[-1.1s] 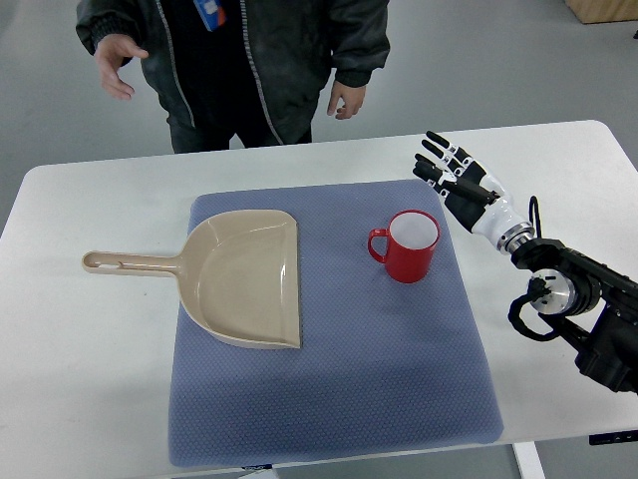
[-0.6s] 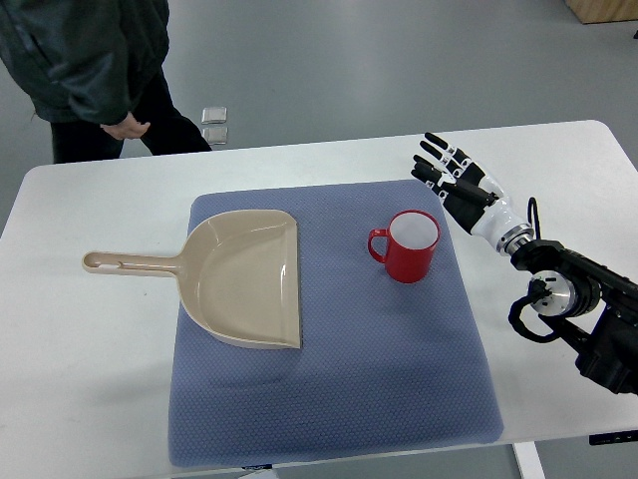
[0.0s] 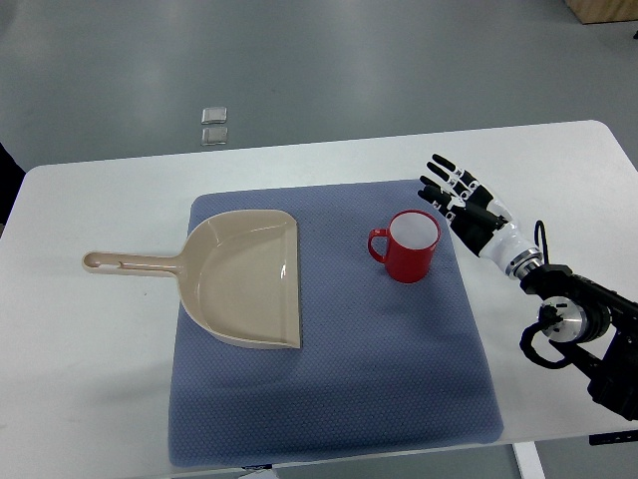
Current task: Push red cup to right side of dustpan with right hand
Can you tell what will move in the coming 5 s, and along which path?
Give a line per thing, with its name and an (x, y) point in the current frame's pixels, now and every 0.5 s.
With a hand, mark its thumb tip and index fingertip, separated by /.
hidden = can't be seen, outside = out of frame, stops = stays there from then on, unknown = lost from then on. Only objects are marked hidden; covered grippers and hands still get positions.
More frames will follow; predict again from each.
red cup: (409, 246) (409, 246) (409, 246) (395, 251) (379, 255) (362, 261) (349, 267) (334, 273) (325, 277) stops
black and white robot hand: (426, 191)/(434, 156) (430, 207)/(439, 172) (420, 222)/(427, 187) (402, 228)/(410, 193) (383, 233)/(390, 197) (365, 238)/(373, 200) (349, 245)/(357, 206) (335, 252)/(342, 211) (327, 254)/(334, 212) (325, 254)/(332, 211) (357, 228)/(364, 186)

